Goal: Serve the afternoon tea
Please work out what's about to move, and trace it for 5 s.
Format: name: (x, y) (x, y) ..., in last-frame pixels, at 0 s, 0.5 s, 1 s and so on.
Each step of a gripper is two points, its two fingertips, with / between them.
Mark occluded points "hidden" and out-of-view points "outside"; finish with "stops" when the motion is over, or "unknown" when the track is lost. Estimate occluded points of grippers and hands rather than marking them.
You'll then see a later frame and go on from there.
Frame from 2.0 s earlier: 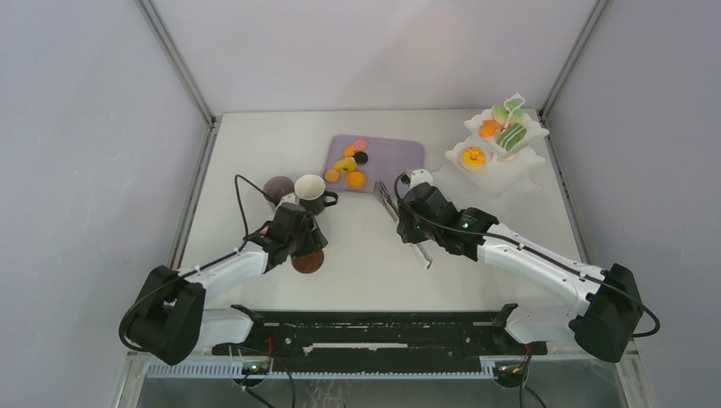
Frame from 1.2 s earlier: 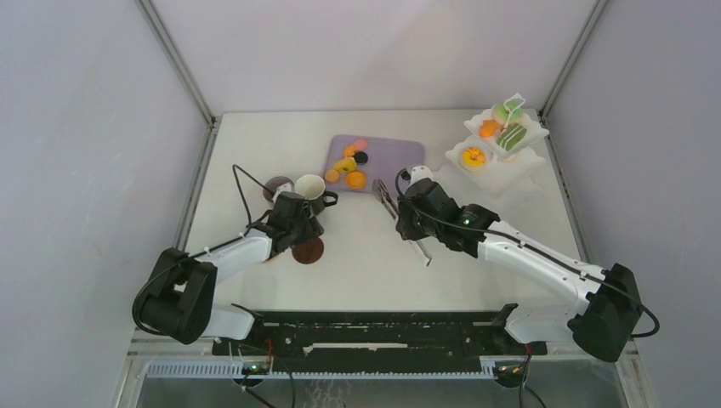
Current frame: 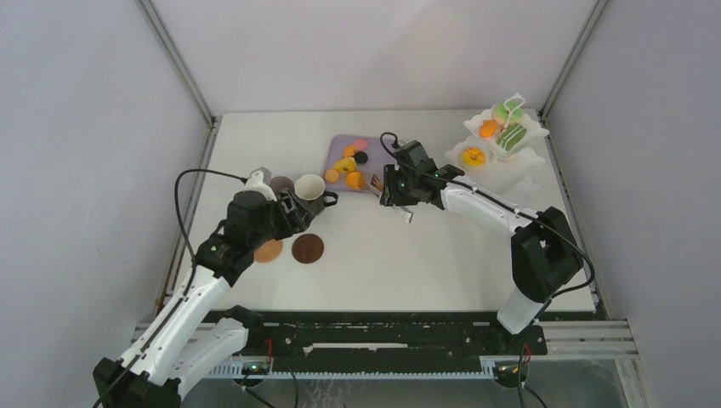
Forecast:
metal serving tongs: (386, 197) (383, 194) (406, 199) (461, 215) (494, 218) (508, 211) (512, 212) (511, 211) (463, 222) (415, 206) (377, 174)
round orange pastry: (356, 180) (353, 179) (376, 176) (432, 174) (476, 175) (492, 172) stops
robot's left gripper: (294, 219)/(313, 214) (289, 222)/(314, 214) (283, 221)/(311, 213) (278, 206)/(306, 198) (282, 204)/(309, 197) (283, 202)/(311, 196) (284, 202)/(311, 196) (284, 203)/(312, 197) (283, 206)/(311, 200) (275, 204)/(304, 197) (265, 203)/(295, 194)
robot's right gripper: (383, 201)/(395, 200) (379, 199)/(383, 199) (391, 185)/(396, 186) (456, 216)/(462, 217) (497, 226)/(503, 229) (503, 213)/(508, 216) (503, 210)/(513, 217) (510, 211)/(518, 217) (472, 221)/(478, 222) (416, 216)/(424, 216) (377, 180)/(387, 177)

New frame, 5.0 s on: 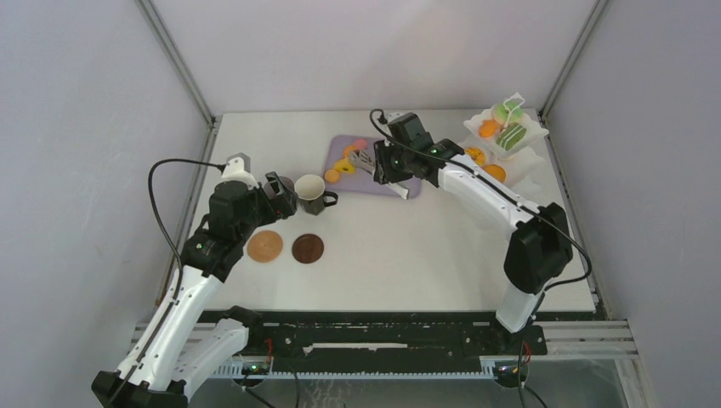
metal serving tongs: (377, 174) (377, 181) (372, 179) (386, 189) (403, 201) (445, 235) (483, 238) (508, 231) (509, 220) (507, 212) (507, 210)
yellow cake wedge: (346, 166) (346, 166) (345, 165) (358, 167) (372, 170) (420, 200) (473, 203) (507, 201) hidden hidden hidden
robot's right gripper: (375, 179)/(386, 176) (372, 194)/(382, 189) (367, 189)/(378, 184) (374, 187)/(374, 187) (398, 198)/(400, 197) (447, 244)/(451, 243) (481, 243)/(485, 245) (504, 234)/(507, 237) (507, 219)/(509, 221) (502, 207)/(505, 209) (499, 206)/(501, 208)

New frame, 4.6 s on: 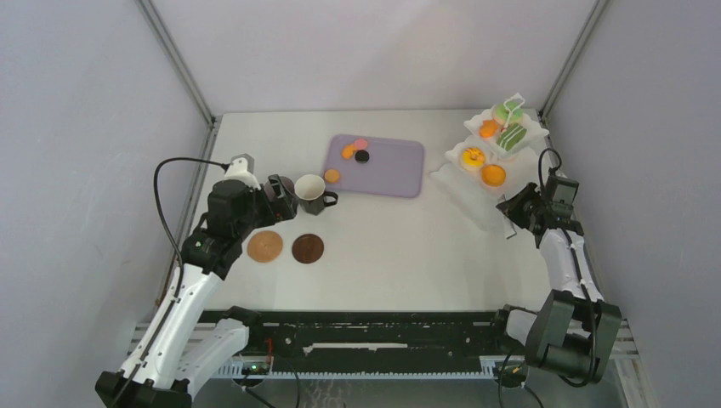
metal serving tongs: (507, 211) (506, 209) (506, 208) (507, 216) (507, 228) (451, 239) (404, 221) (366, 187) (358, 189) stops
robot's right gripper: (501, 207)/(503, 209) (499, 205)/(501, 207) (497, 200)/(505, 205) (501, 201)/(508, 207) (501, 228)/(505, 232) (451, 253)/(455, 255) (398, 213)/(403, 212) (364, 194)/(373, 191) (352, 192)/(362, 186) (354, 198)/(365, 190) (358, 197)/(369, 189)

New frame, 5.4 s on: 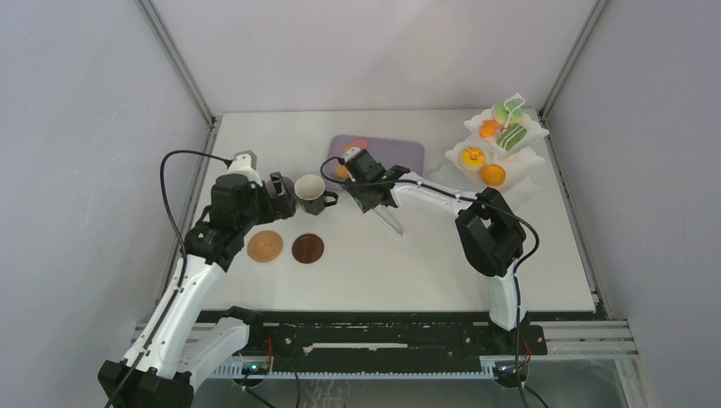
metal serving tongs: (370, 205) (374, 204) (374, 206) (374, 207) (374, 206) (370, 195) (363, 187) (361, 184) (366, 185) (383, 185) (385, 184)
round tan biscuit: (341, 171) (343, 170) (341, 171) (341, 171) (341, 170) (341, 170) (342, 169) (343, 168) (349, 167) (365, 168) (368, 167)
robot's right gripper: (364, 204)/(375, 196) (370, 206)/(383, 197) (373, 210)/(388, 201) (371, 213)/(382, 206) (375, 214)/(383, 209) (369, 197)/(379, 192) (362, 196)/(374, 191) (359, 193)/(370, 188) (364, 192)/(374, 188) (383, 191)/(394, 187) (385, 190)/(396, 187)

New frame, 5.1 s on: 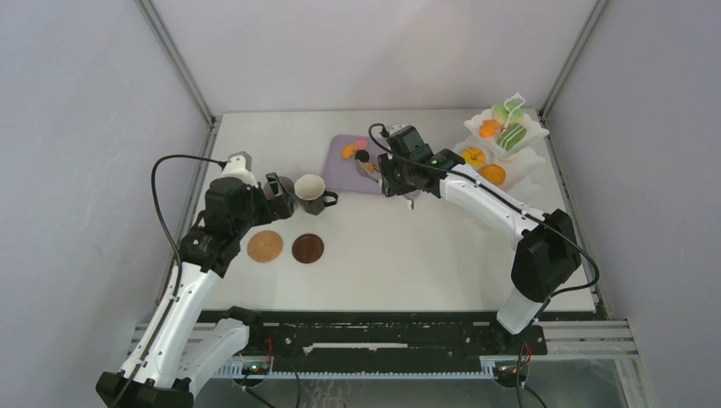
metal serving tongs: (385, 184) (409, 200) (446, 216) (483, 232) (504, 230) (511, 221) (513, 213) (510, 213) (499, 227) (501, 231) (500, 234)
round tan biscuit: (368, 167) (395, 182) (437, 197) (478, 211) (501, 210) (509, 201) (513, 195) (511, 193) stops
robot's right gripper: (385, 190)/(396, 187) (406, 207)/(418, 204) (450, 236)/(463, 236) (482, 240)/(494, 244) (498, 233)/(510, 240) (506, 222)/(517, 229) (507, 214)/(517, 221) (503, 210)/(516, 219) (508, 205)/(518, 213) (509, 231)/(517, 240) (509, 237)/(513, 241)

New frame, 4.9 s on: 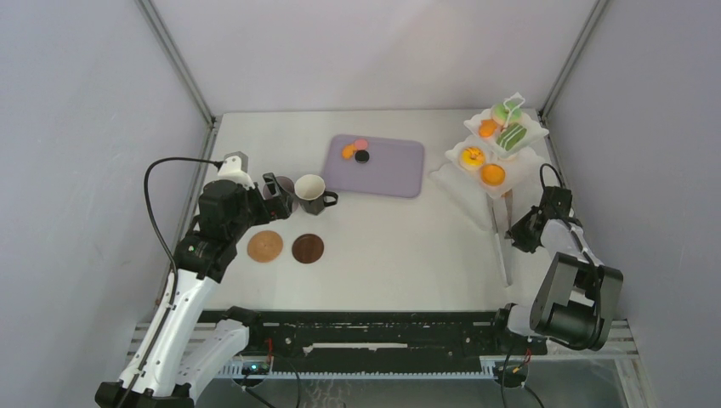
metal serving tongs: (502, 233) (487, 238) (472, 244) (451, 245) (428, 243) (404, 242) (398, 241) (397, 241) (392, 242) (392, 229) (390, 198)
robot's right gripper: (508, 237)/(513, 242) (512, 239)/(512, 239) (489, 250)/(489, 250) (442, 270)/(442, 270) (403, 241)/(403, 241) (390, 243)/(410, 239) (393, 257)/(416, 250) (388, 257)/(410, 250) (389, 251)/(400, 248) (393, 238)/(397, 236) (385, 202)/(391, 201)

